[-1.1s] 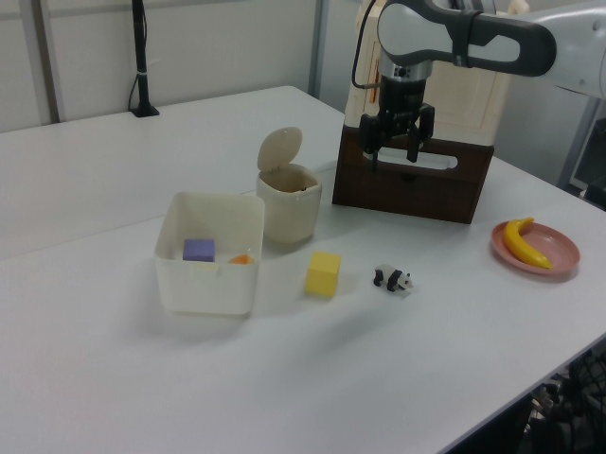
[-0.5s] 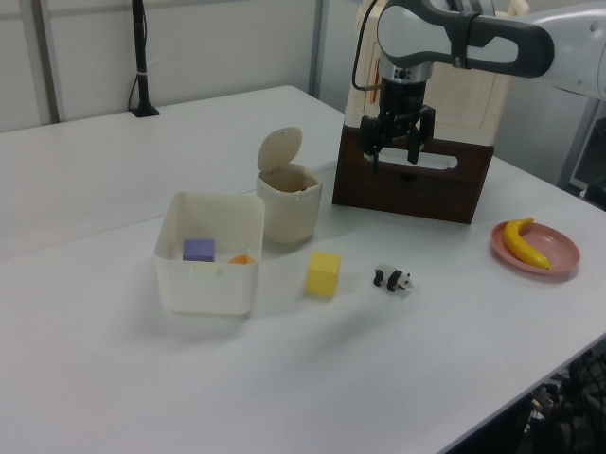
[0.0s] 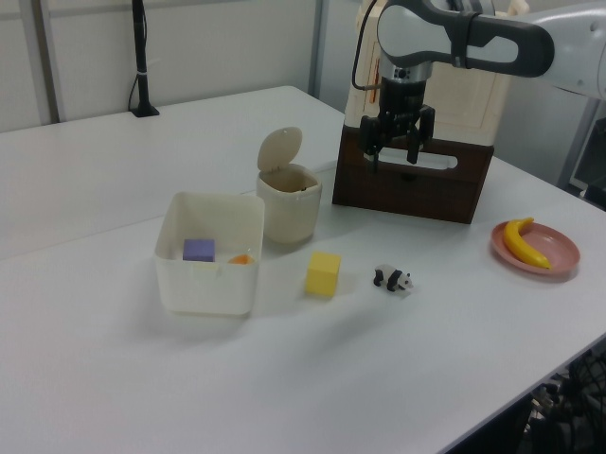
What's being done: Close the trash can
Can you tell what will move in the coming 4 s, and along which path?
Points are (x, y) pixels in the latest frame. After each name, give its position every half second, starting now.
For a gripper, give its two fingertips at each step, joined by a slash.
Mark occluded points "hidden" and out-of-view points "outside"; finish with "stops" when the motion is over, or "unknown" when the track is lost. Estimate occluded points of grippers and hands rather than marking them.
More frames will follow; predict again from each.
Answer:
beige trash can lid: (279, 149) (279, 149) (279, 149) (279, 149) (279, 149) (281, 152) (286, 159) (288, 175) (289, 179)
gripper: (411, 162)/(373, 171) (401, 169)/(378, 174) (380, 165)/(379, 165) (343, 139)/(343, 139) (306, 111)/(306, 111) (290, 122)/(289, 122) (294, 145)/(294, 145) (302, 171)/(301, 171) (300, 180)/(299, 180)

